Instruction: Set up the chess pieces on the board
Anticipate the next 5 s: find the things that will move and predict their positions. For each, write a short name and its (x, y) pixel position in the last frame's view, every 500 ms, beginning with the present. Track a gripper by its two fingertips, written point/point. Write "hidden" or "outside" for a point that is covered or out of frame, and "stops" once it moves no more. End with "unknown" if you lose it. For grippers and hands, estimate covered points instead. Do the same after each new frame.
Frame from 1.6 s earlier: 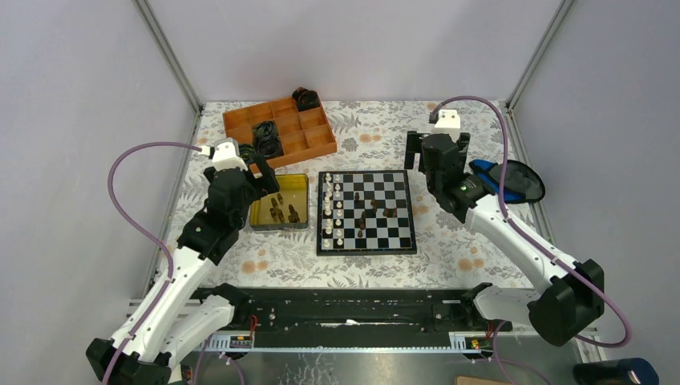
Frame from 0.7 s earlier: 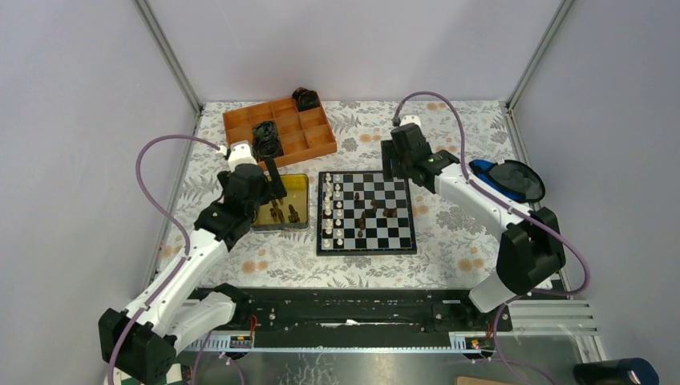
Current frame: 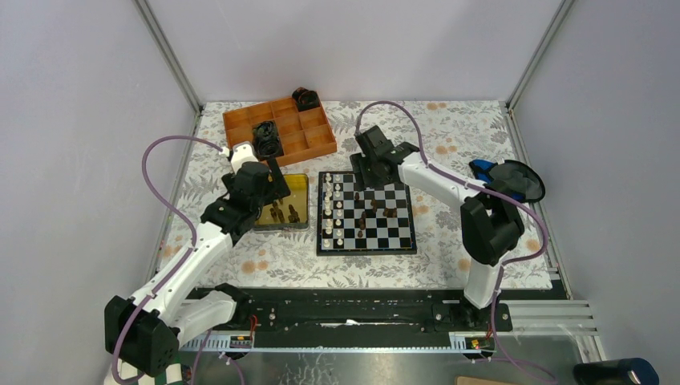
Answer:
dark brown pawn: (357, 197) (357, 197) (357, 197) (357, 197) (359, 194) (366, 187) (387, 178) stops
robot's right gripper: (361, 188)/(376, 184) (352, 193)/(367, 189) (351, 194)/(363, 190) (353, 194)/(360, 192) (357, 194)/(359, 193) (364, 183)/(365, 182) (389, 174)/(390, 174) stops

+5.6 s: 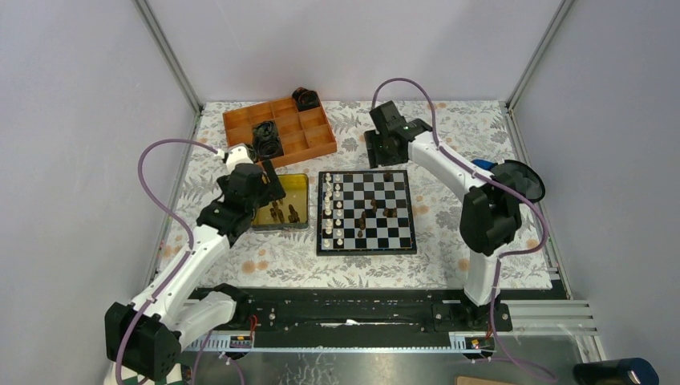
dark brown pawn: (373, 203) (373, 203) (373, 203) (373, 203) (373, 202) (380, 194) (388, 186) stops
robot's right gripper: (374, 166)/(391, 163) (369, 198)/(384, 194) (366, 199)/(379, 195) (368, 201)/(377, 198) (372, 200)/(373, 200) (376, 191)/(376, 191) (390, 182)/(390, 182) (391, 181)/(391, 181) (391, 182)/(391, 182) (385, 181)/(394, 180) (388, 177)/(399, 175)

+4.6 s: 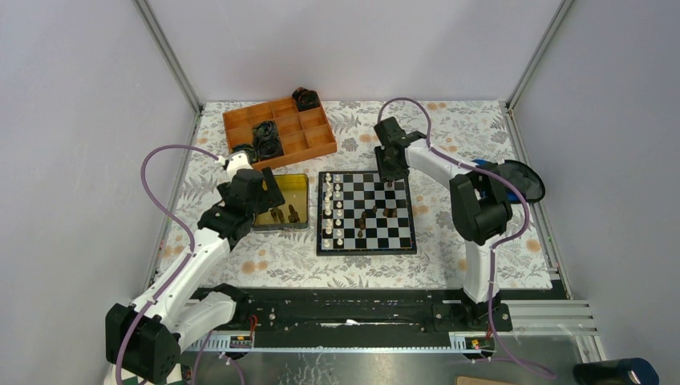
dark brown pawn: (375, 210) (375, 210) (375, 210) (375, 210) (375, 210) (376, 209) (382, 200) (388, 194) stops
robot's right gripper: (385, 180)/(395, 178) (384, 182)/(396, 179) (377, 201)/(387, 198) (372, 209)/(382, 205) (372, 211)/(380, 208) (375, 208)/(375, 208) (378, 198)/(378, 198) (390, 190)/(390, 190) (392, 193)/(392, 193) (389, 193)/(394, 192) (386, 189)/(394, 187)

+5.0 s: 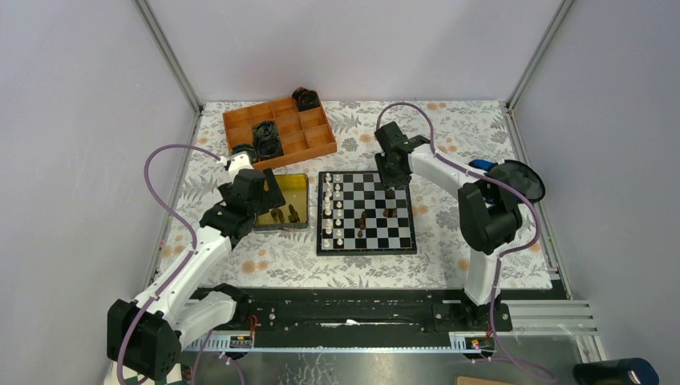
dark brown pawn: (363, 215) (363, 215) (363, 215) (363, 215) (363, 215) (363, 215) (363, 215) (373, 206) (383, 200) (390, 201) (391, 202)
robot's right gripper: (386, 188)/(394, 186) (363, 197)/(375, 192) (361, 206)/(373, 201) (360, 211)/(371, 206) (361, 212)/(368, 209) (362, 213)/(365, 211) (363, 213)/(364, 212) (367, 206)/(368, 206) (381, 194)/(382, 193) (389, 197)/(390, 197) (392, 198)/(392, 198)

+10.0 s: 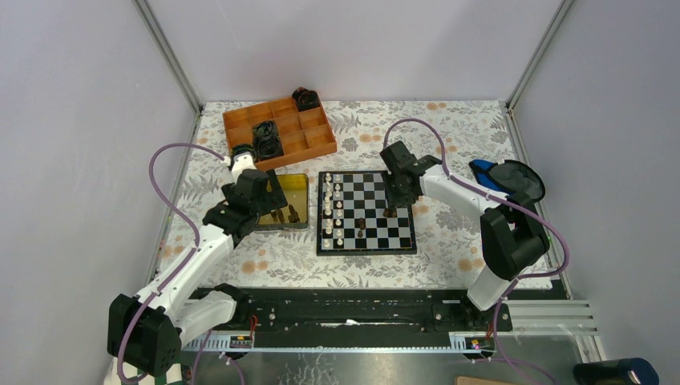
dark brown knight: (394, 212) (394, 212) (394, 212) (395, 205) (397, 176) (404, 170) (402, 179) (401, 183) (401, 183) (401, 183) hidden
robot's right gripper: (392, 207)/(398, 205) (392, 208)/(397, 208) (394, 209)/(395, 209) (395, 202)/(395, 202) (397, 167)/(397, 167) (404, 166)/(405, 166) (403, 180)/(404, 180) (401, 180)/(402, 180) (397, 181)/(403, 180) (395, 168)/(404, 167) (379, 190)/(394, 186)

